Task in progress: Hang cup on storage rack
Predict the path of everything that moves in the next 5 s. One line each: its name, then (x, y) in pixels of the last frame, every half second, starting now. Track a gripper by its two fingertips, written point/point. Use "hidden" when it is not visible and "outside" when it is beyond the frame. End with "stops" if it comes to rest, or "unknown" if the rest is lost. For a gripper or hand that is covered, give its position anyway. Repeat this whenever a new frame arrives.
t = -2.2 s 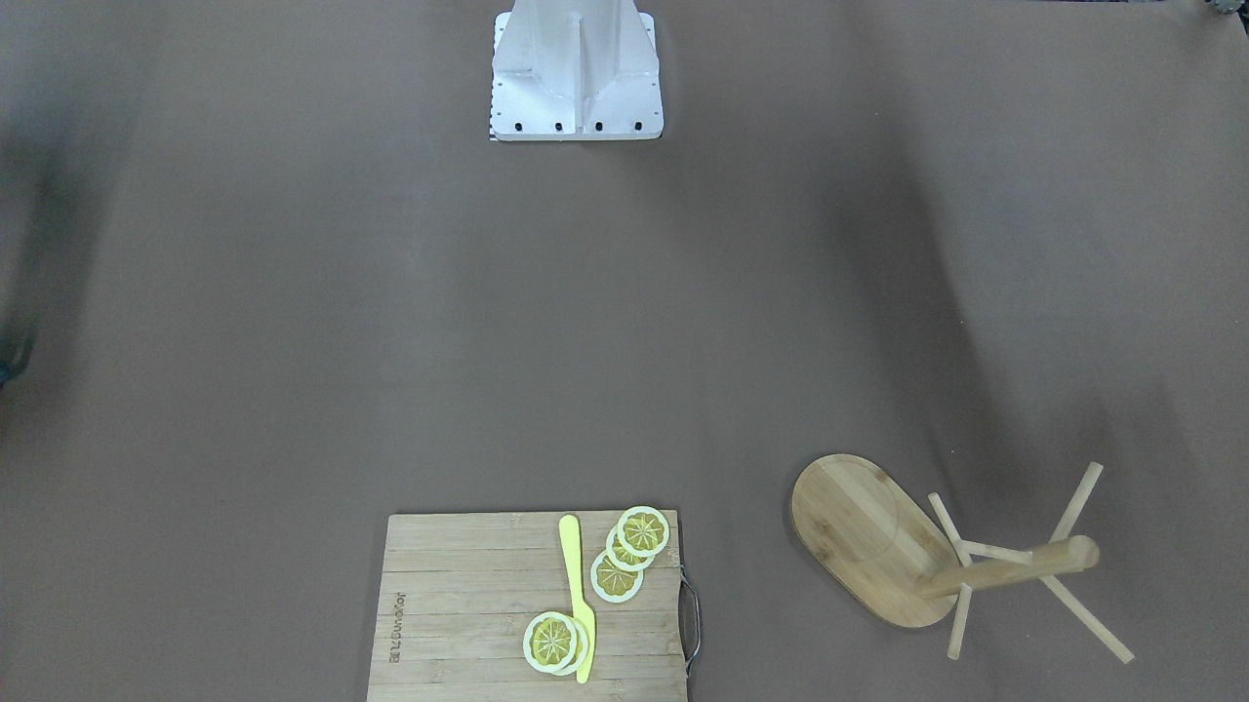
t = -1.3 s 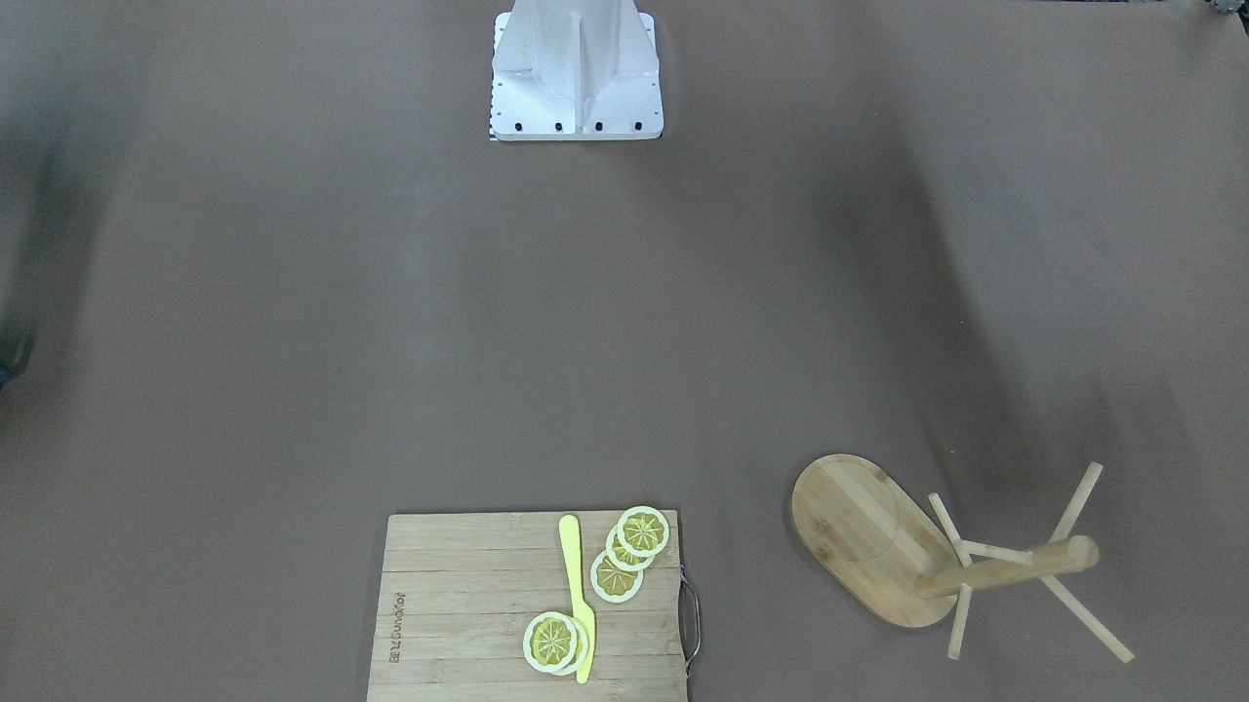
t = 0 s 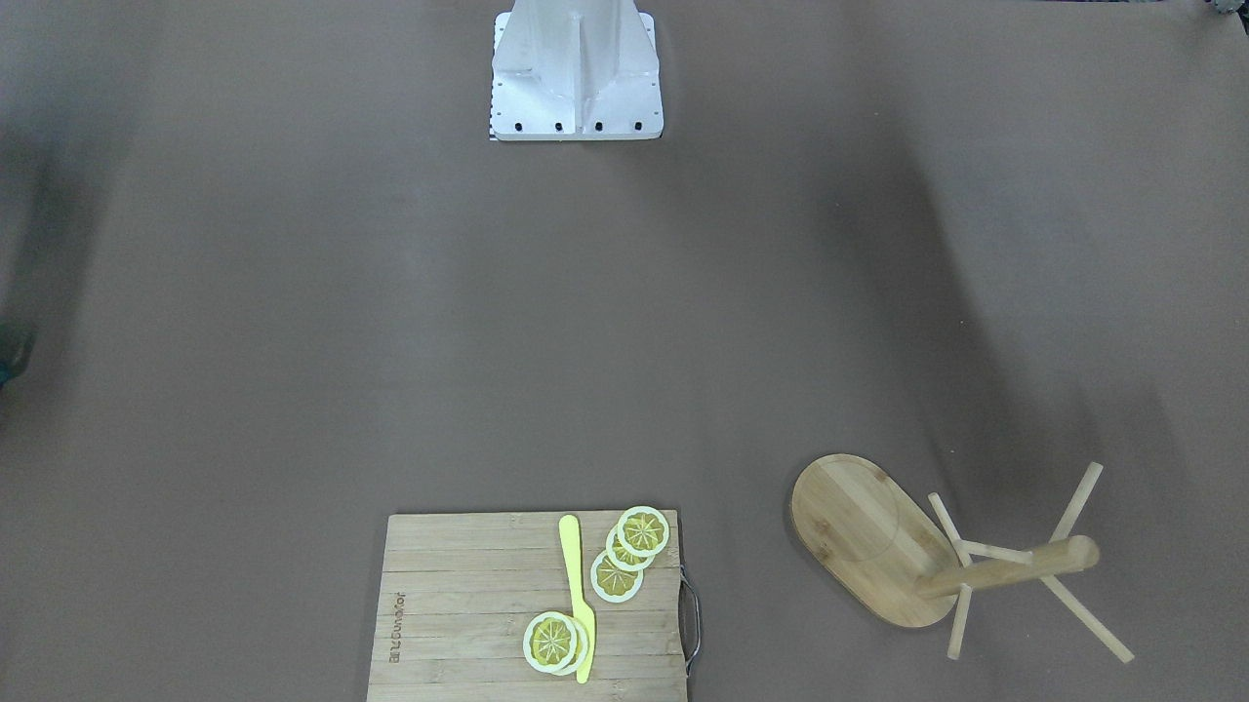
dark teal mug: (4, 365) (4, 365) (4, 365) (4, 365) (4, 365) (4, 365) (7, 370) (15, 384) (23, 398) (155, 354) (298, 317)
robot's right gripper: outside outside outside outside outside outside outside outside outside (108, 363)/(105, 364) (280, 314)/(276, 315)

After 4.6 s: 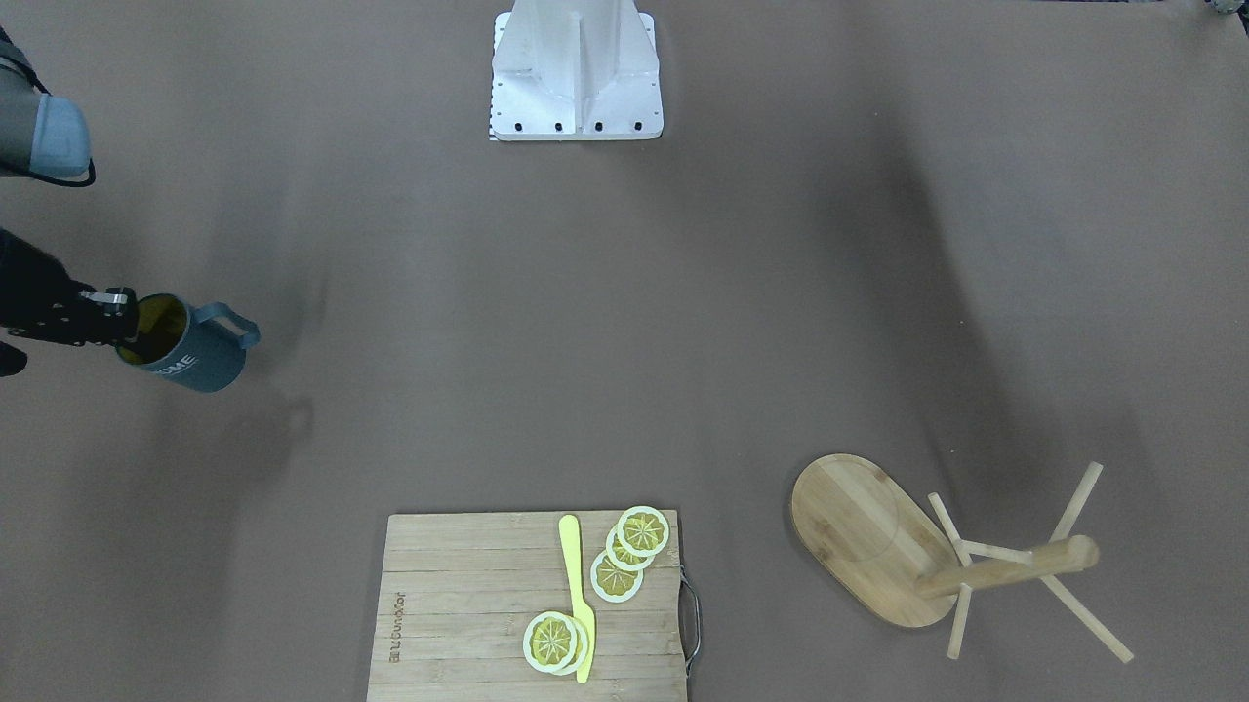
dark teal mug: (187, 343) (330, 310) (472, 277) (525, 267) (551, 264) (570, 261) stops
robot's left gripper: outside outside/(1240, 238) outside/(1232, 237) outside/(1229, 236) outside/(1224, 234) outside/(1224, 234) outside/(1223, 235) (1239, 261)/(1179, 233) (1095, 272)/(1045, 225) (936, 280)/(889, 222) (771, 268)/(729, 210)
robot's right gripper: (145, 349)/(141, 350) (321, 307)/(318, 308) (451, 279)/(448, 280) (498, 265)/(495, 266) (527, 265)/(524, 266) (533, 264)/(530, 265) (553, 257)/(519, 268) (547, 257)/(481, 278) (455, 289)/(384, 305) (362, 310)/(289, 325) (277, 328)/(201, 344)

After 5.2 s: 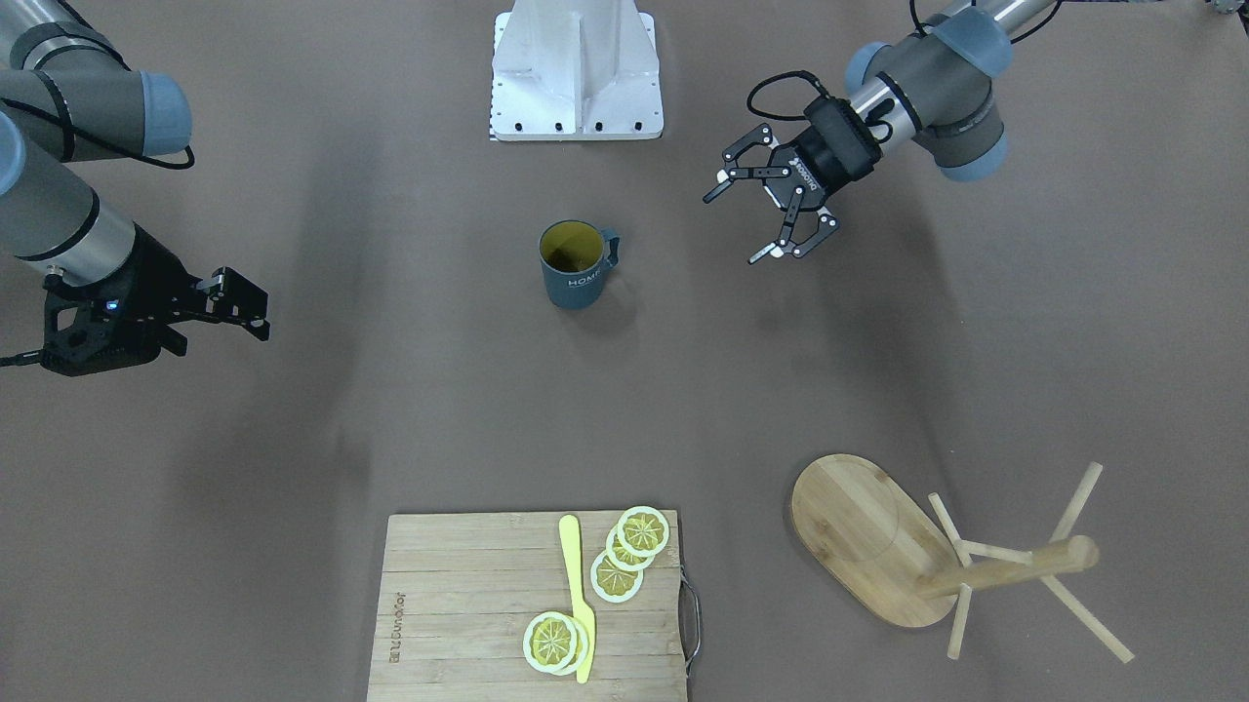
dark teal mug: (576, 263) (576, 263) (576, 263) (576, 263) (576, 263) (579, 267) (583, 272) (611, 294) (700, 361) (788, 428) (838, 464)
robot's left gripper: (739, 258)/(699, 202) (662, 240)/(627, 191) (639, 248)/(606, 204) (622, 256)/(590, 214) (608, 250)/(582, 216) (581, 226)/(572, 215) (573, 210)/(564, 197) (617, 254)/(606, 240) (707, 328)/(697, 316) (801, 381)/(797, 375) (844, 405)/(848, 403)
robot's right gripper: (264, 334)/(188, 349) (203, 349)/(124, 364) (164, 360)/(85, 377) (162, 363)/(83, 379) (162, 364)/(83, 380) (162, 364)/(83, 380) (162, 364)/(83, 381) (136, 366)/(56, 381) (120, 367)/(38, 382) stops

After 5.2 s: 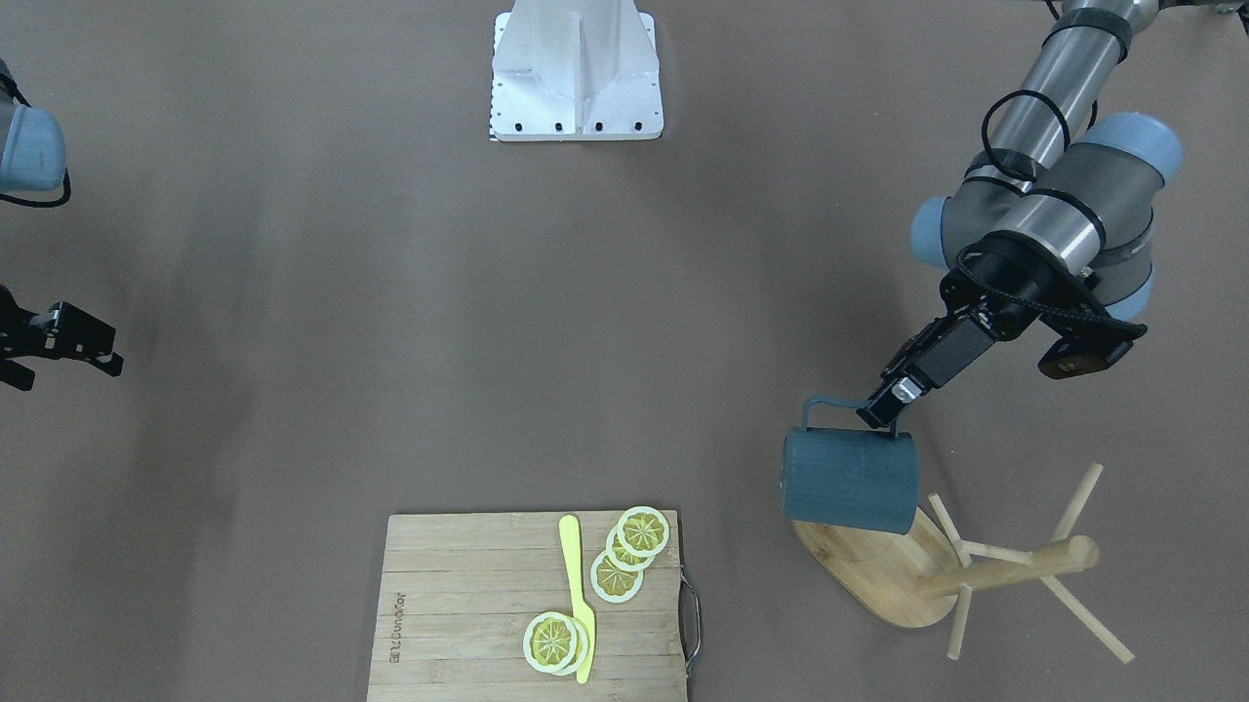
dark teal mug: (851, 474) (887, 505) (922, 535) (932, 544) (942, 551) (953, 540) (958, 545) stops
robot's left gripper: (859, 415)/(866, 414) (891, 441)/(905, 441) (930, 468)/(951, 470) (942, 490)/(964, 495) (952, 487)/(974, 492) (964, 476)/(986, 481) (969, 474)/(990, 479) (966, 472)/(996, 479) (963, 451)/(1030, 464) (988, 387)/(1075, 386) (1048, 371)/(1094, 329)

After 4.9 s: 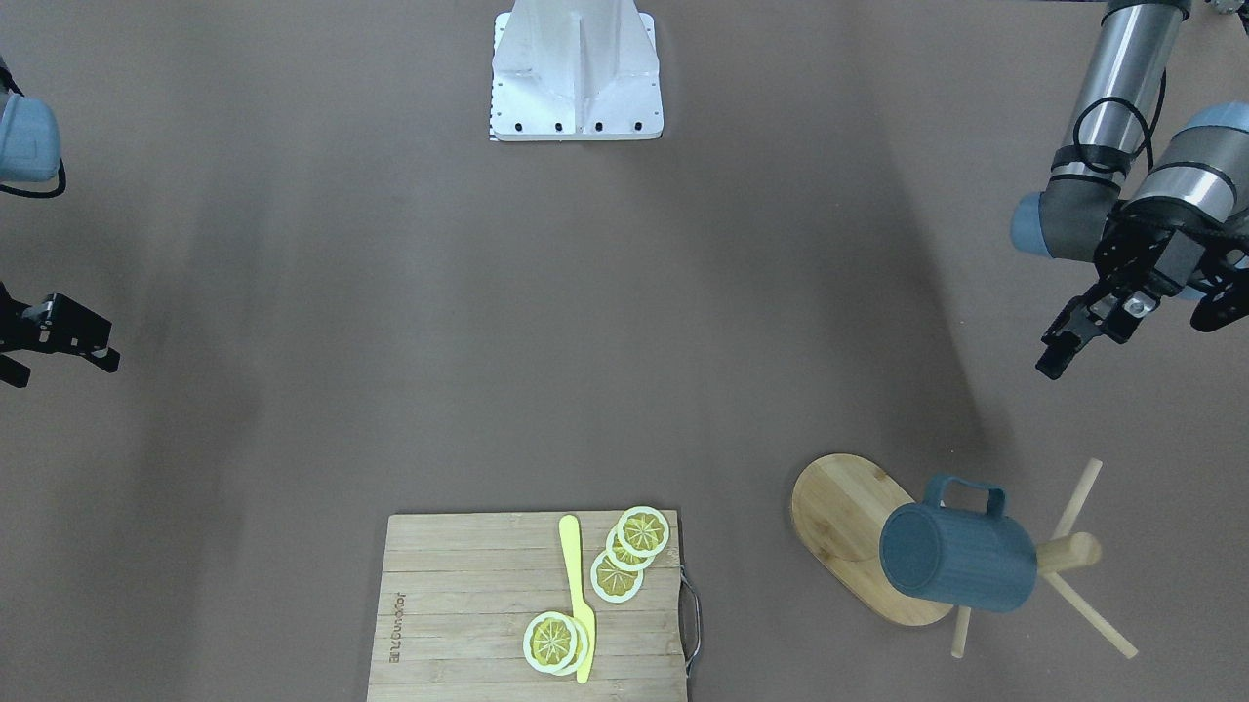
robot's left gripper: (1031, 368)/(1090, 334) (1166, 404)/(1166, 347) outside outside outside outside outside outside outside outside/(1247, 278) outside/(1244, 270)
robot's right gripper: (113, 366)/(30, 381) (106, 370)/(21, 384) (103, 371)/(19, 384) (101, 372)/(17, 384) (101, 373)/(17, 385) (101, 373)/(17, 385) (99, 373)/(15, 385) (74, 374)/outside (18, 371)/outside outside outside

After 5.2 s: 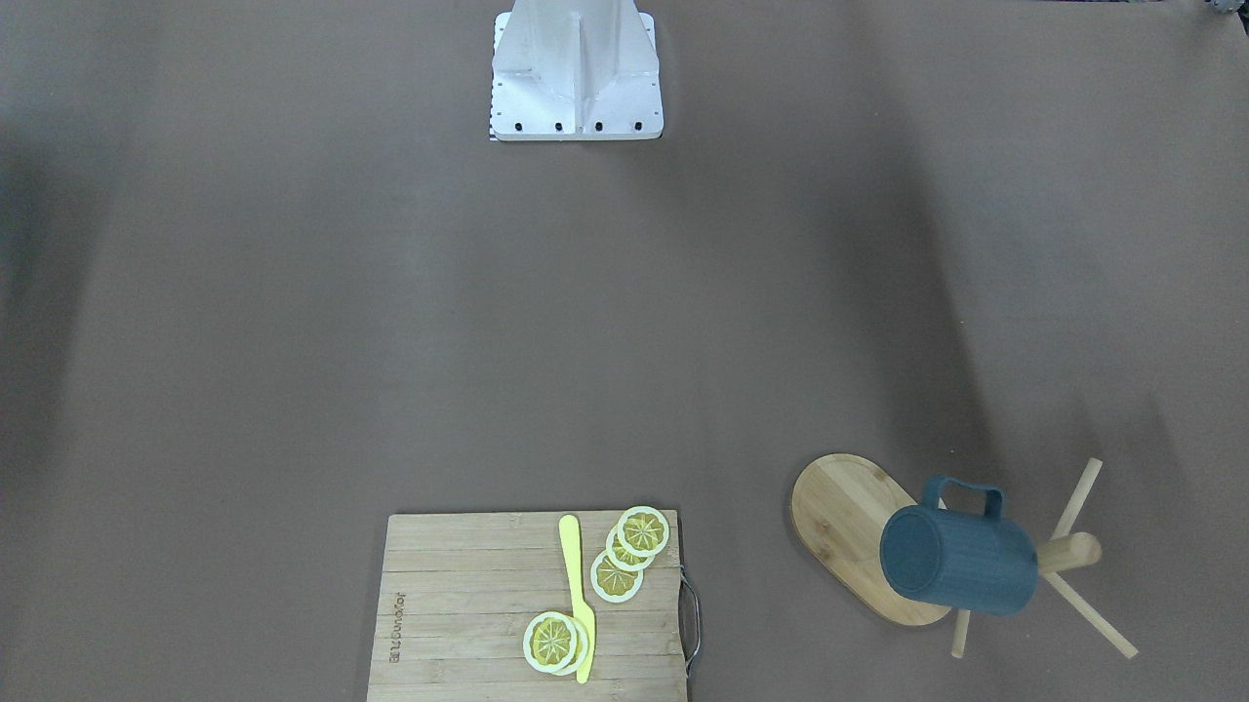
robot's left gripper: outside/(1243, 268) outside/(1242, 265) outside/(1243, 267) outside/(1243, 261) outside/(1237, 247) outside/(1231, 244) outside/(1231, 241) outside/(1231, 241) outside/(1232, 241) outside/(1240, 242) outside/(1244, 241)

